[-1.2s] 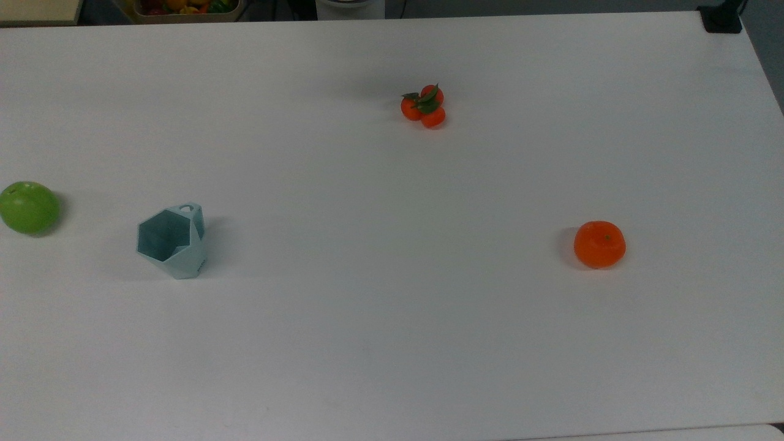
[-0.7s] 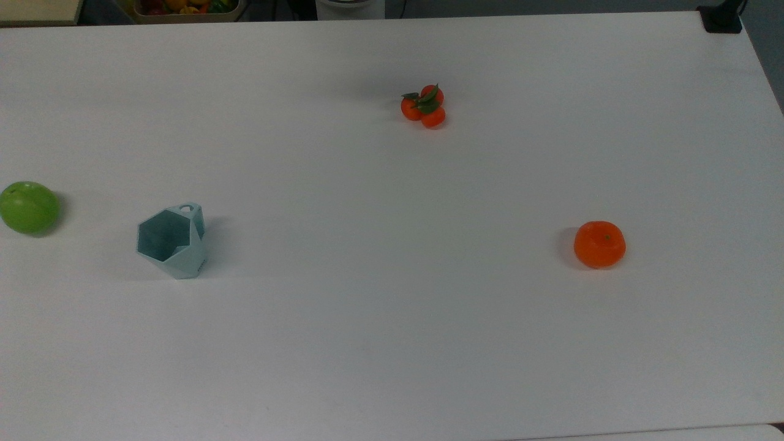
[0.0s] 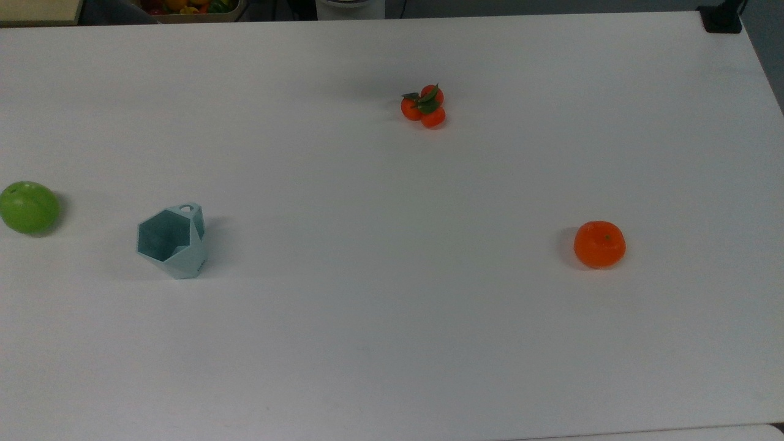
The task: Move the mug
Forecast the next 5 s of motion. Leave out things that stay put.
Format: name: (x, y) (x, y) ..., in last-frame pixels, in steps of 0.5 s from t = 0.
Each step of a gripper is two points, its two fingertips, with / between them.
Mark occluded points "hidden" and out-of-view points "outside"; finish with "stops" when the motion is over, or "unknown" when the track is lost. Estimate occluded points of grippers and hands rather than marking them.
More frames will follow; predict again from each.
light blue hexagonal mug: (173, 241) (173, 241) (173, 241) (173, 241) (173, 241) (173, 241) (172, 241) (170, 242) (166, 247) (159, 243) (163, 213)
gripper: outside (231, 9)/(293, 9) (189, 57)/(235, 63) (175, 121)/(213, 135) (176, 171)/(211, 187) (176, 197)/(210, 212) (177, 212)/(204, 225) (183, 222)/(199, 229) (184, 226)/(197, 231) (176, 226)/(189, 231) (181, 194)/(195, 200)

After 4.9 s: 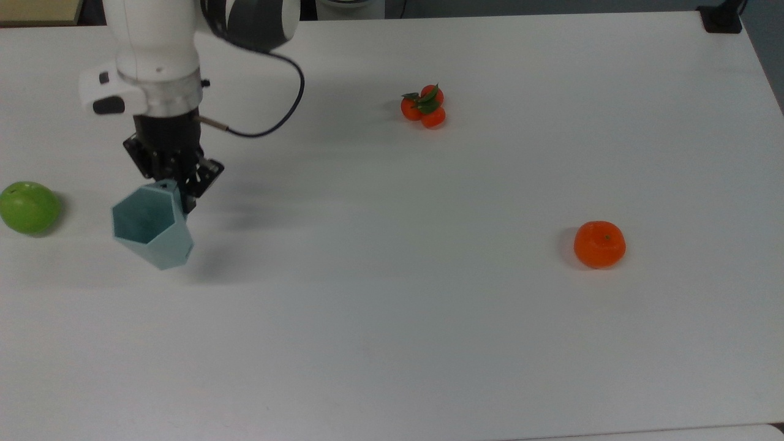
light blue hexagonal mug: (153, 225) (211, 151) (271, 93) (300, 80) (314, 90) (323, 103) (323, 110) stops
gripper: (175, 205)/(188, 211) (227, 127)/(242, 131) (272, 68)/(287, 69) (297, 49)/(311, 48) (306, 72)/(319, 71) (315, 85)/(328, 84) (315, 93)/(327, 93) (306, 93)/(339, 91) (304, 63)/(355, 59) (307, 13)/(367, 7) outside

